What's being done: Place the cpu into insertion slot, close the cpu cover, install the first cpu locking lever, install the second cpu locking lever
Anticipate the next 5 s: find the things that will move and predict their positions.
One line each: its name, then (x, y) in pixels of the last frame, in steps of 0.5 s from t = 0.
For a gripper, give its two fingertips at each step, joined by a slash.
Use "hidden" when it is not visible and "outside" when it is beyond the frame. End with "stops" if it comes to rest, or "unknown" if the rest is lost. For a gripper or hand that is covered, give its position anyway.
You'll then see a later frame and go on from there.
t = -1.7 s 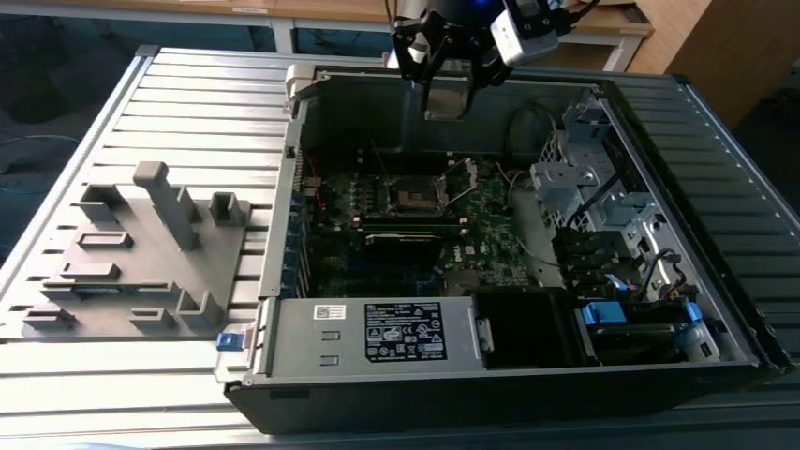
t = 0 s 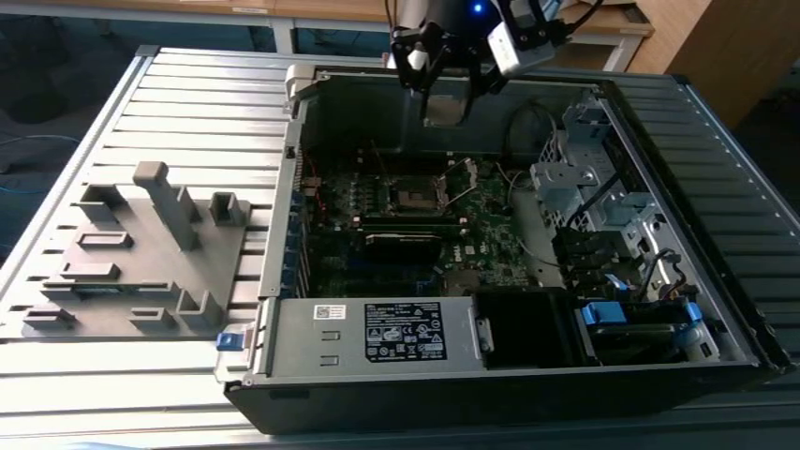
square silver cpu: (445, 111) (444, 115) (444, 119) (444, 123) (442, 126) (442, 126) (442, 127) (442, 131) stops
gripper: (461, 119)/(425, 117) (460, 122)/(425, 121) (460, 126)/(424, 125) (459, 130)/(424, 129) (459, 133)/(424, 132) (459, 134)/(424, 133) (459, 134)/(424, 133) (458, 137)/(423, 136) stops

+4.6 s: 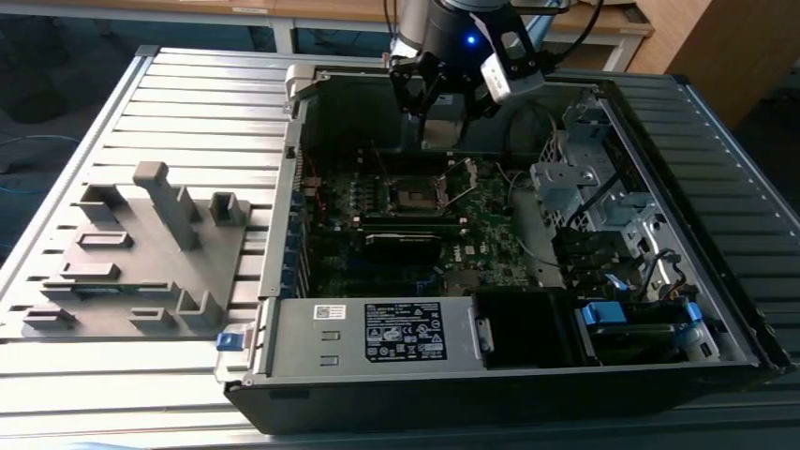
square silver cpu: (441, 135) (441, 136) (441, 139) (440, 143) (440, 144) (439, 145) (439, 147) (439, 148) (438, 151) stops
gripper: (457, 141)/(423, 140) (457, 142)/(423, 141) (457, 145)/(422, 144) (456, 148)/(422, 147) (455, 152)/(422, 151) (455, 154)/(421, 153) (454, 155)/(421, 154) (454, 155)/(421, 154) (454, 157)/(421, 156) (453, 160)/(420, 159) (453, 163)/(420, 162)

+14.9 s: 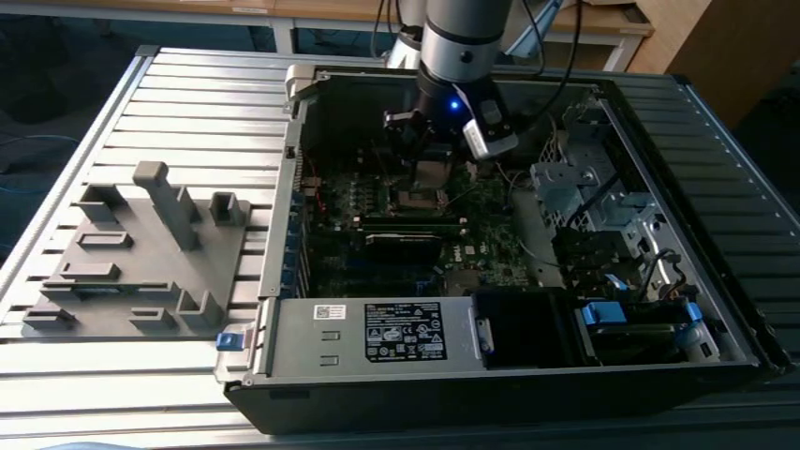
square silver cpu: (431, 175) (427, 177) (423, 179) (420, 183) stops
gripper: (448, 180)/(416, 179) (445, 182)/(414, 181) (439, 184)/(408, 183) (437, 187)/(406, 186) stops

